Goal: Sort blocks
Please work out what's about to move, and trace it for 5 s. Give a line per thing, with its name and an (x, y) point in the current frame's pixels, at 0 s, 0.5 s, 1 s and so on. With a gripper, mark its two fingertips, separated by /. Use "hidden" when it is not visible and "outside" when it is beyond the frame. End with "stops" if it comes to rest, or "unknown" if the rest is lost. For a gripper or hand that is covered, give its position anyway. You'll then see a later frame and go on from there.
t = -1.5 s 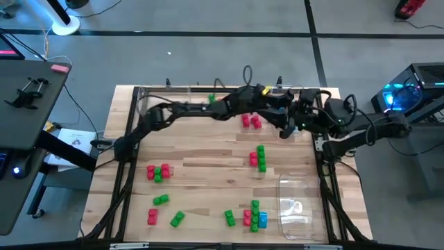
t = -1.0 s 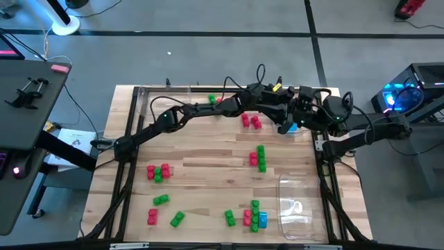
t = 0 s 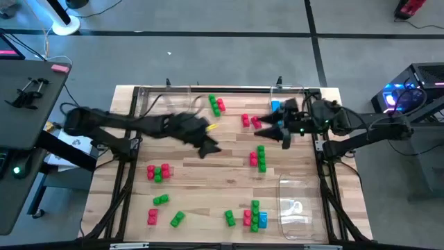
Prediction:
small blue block: (263, 220) hidden hidden hidden hidden hidden hidden hidden hidden hidden (249, 181)
robot's left gripper: (218, 146)/(220, 151) (201, 147)/(200, 151) (199, 146)/(199, 146) (200, 143)/(200, 143) stops
robot's right gripper: (256, 130)/(256, 122) (252, 204)/(252, 203) (266, 226)/(266, 226) (266, 223)/(266, 223) (262, 217)/(262, 217) (263, 196)/(263, 196) (248, 180)/(248, 180) (244, 179)/(244, 179) (248, 179)/(260, 177) (246, 179)/(258, 179) (251, 179)/(252, 179)

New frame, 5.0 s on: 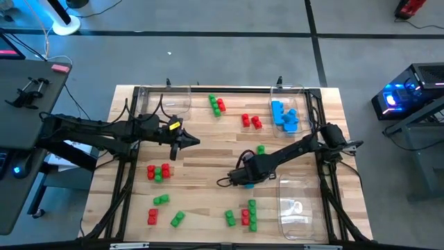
small blue block: (249, 181) (261, 150) (274, 119) (284, 103) stops
long green block: (262, 158) (262, 158) (262, 158) (262, 158) (262, 158) (262, 158) (261, 158) (261, 158) (262, 152) (235, 136) (223, 130)
robot's left gripper: (200, 142)/(200, 142) (200, 139)/(200, 139) (201, 141)/(201, 141) (201, 140)/(201, 140) (201, 142)/(201, 142) (200, 143)/(200, 143) (200, 143)/(200, 143) (200, 143)/(200, 143) (199, 134)/(199, 134) (200, 120)/(199, 130) (213, 125)/(206, 137)
robot's right gripper: (251, 179)/(252, 179) (270, 122)/(272, 121) (292, 109)/(296, 109) (279, 108)/(282, 107) (268, 158)/(272, 157) (261, 165)/(272, 163) (260, 165)/(269, 163) (263, 164)/(264, 164) (275, 158)/(275, 158) (232, 139)/(232, 139) (220, 136)/(220, 136)

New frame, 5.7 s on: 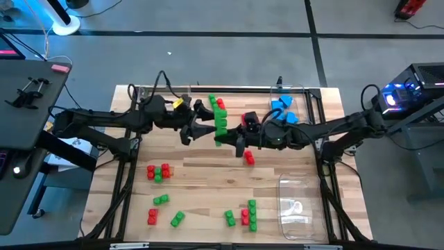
long green block: (221, 127) (216, 127) (211, 121) (169, 94) (169, 98) (181, 106) stops
small green block: (161, 200) (161, 200) (161, 200) (161, 200) (161, 200) (161, 200) (161, 200) (161, 200) (163, 188) (169, 158) (173, 134)
robot's left gripper: (221, 118)/(218, 129) (222, 120)/(219, 130) (219, 120)/(218, 124) (168, 94)/(171, 97) (167, 89)/(174, 94) (175, 108)/(184, 114) (160, 167)/(167, 173) (154, 196)/(156, 210) (159, 189)/(162, 203) (163, 192)/(163, 195) (169, 116)/(172, 120)
robot's right gripper: (219, 132)/(219, 132) (214, 133)/(214, 133) (213, 136)/(215, 132) (223, 135)/(226, 128) (223, 136)/(228, 130) (224, 138)/(228, 132) (229, 144)/(234, 136) stops

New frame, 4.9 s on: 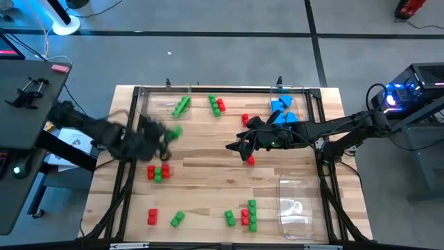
small green block: (173, 134) hidden (165, 100) stops
robot's left gripper: (173, 129)/(176, 134) (161, 91)/(166, 96) (167, 101)/(175, 107) (167, 147)/(170, 156) (169, 204)/(170, 217) (178, 214)/(184, 223) (173, 212)/(181, 219) (173, 214)/(181, 222) (186, 183)/(188, 187) (160, 103)/(164, 106) (161, 94)/(169, 100)
robot's right gripper: (230, 143)/(236, 136) (230, 140)/(237, 135) (230, 140)/(237, 136) (232, 143)/(238, 137) (234, 144)/(240, 138) (239, 146)/(246, 139) (240, 146)/(246, 139) (239, 146)/(246, 139) (239, 145)/(246, 139) (238, 143)/(245, 139) (235, 141)/(243, 139)

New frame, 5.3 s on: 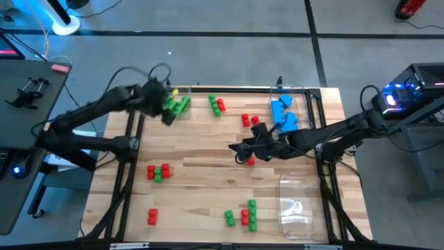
small green block: (230, 218) (230, 218) (230, 218) (230, 218) (230, 218) (230, 218) (230, 218) (231, 213) (218, 176) (188, 113) (168, 101)
robot's left gripper: (164, 112)/(172, 117) (154, 156)/(161, 160) (156, 170)/(163, 175) (154, 167)/(160, 174) (202, 179)/(199, 188) (232, 215)/(224, 220) (236, 218)/(227, 223) (236, 218)/(228, 223) (217, 178)/(214, 182) (180, 102)/(182, 106) (162, 94)/(169, 99)
robot's right gripper: (234, 144)/(242, 141) (231, 158)/(238, 152) (231, 156)/(238, 151) (231, 156)/(238, 151) (229, 159)/(234, 154) (242, 154)/(245, 149) (244, 156)/(248, 151) (244, 156)/(248, 151) (244, 158)/(248, 152) (243, 154)/(247, 148) (243, 151)/(247, 146)

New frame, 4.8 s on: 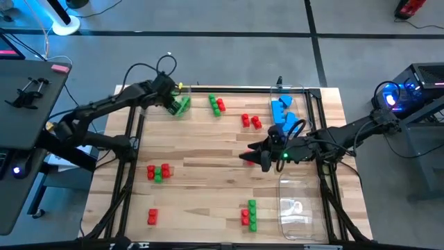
small green block: (172, 97) (162, 108) hidden hidden (161, 108) stops
long green block: (214, 105) (214, 105) (214, 105) (214, 105) (214, 105) (214, 105) hidden hidden (210, 101) (190, 83) (178, 87)
robot's left gripper: (166, 95)/(171, 98) (170, 96)/(178, 102) (186, 107)/(189, 114) (189, 101)/(192, 108) (187, 96)/(191, 101) (179, 69)/(184, 74) (177, 68)/(180, 73) (177, 68)/(180, 73) (175, 65)/(179, 70) (172, 55)/(175, 59) (172, 54)/(174, 57)
robot's right gripper: (243, 152)/(247, 146) (240, 145)/(245, 141) (241, 208)/(247, 203) (237, 195)/(239, 194) (219, 121)/(224, 119) (214, 110)/(221, 108) (215, 113)/(222, 111) (220, 111)/(223, 111) (221, 110)/(221, 110) (199, 92)/(199, 92) (185, 96)/(185, 96)

